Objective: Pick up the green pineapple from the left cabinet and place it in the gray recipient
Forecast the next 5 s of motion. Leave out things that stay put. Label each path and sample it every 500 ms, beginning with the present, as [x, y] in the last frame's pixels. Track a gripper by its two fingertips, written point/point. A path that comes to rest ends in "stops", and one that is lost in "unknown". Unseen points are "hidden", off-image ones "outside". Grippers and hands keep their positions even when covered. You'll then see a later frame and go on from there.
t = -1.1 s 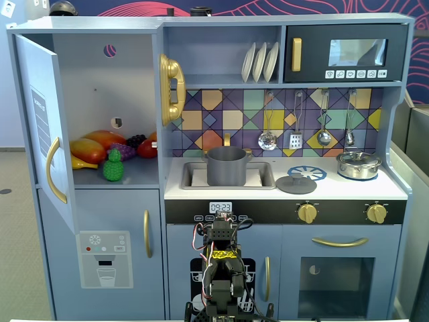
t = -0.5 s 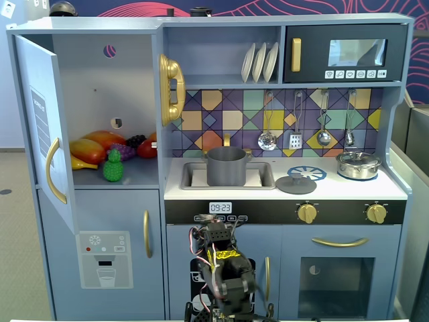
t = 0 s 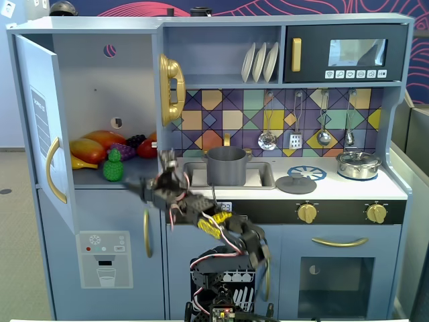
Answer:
green toy pineapple: [113, 166] [113, 166] [113, 166] [110, 166] [112, 148] [123, 121] hidden hidden hidden hidden [225, 167]
black robot gripper: [123, 184]/[127, 182] [108, 175]/[125, 170] [100, 171]/[124, 164] [97, 171]/[119, 165] [97, 150]/[117, 146] [125, 124]/[148, 121] [169, 131]/[190, 130] [213, 137]/[233, 138] [217, 150]/[235, 151] [218, 183]/[227, 183] [222, 215]/[227, 215]

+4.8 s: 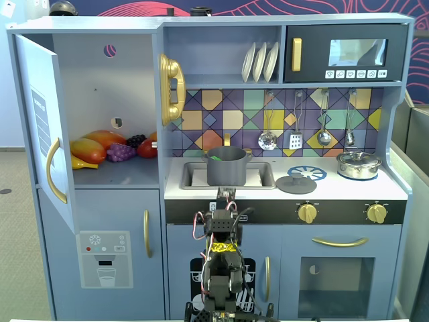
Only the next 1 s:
black robot gripper: [222, 212]/[227, 212] [222, 219]/[227, 219] [223, 226]/[227, 226]

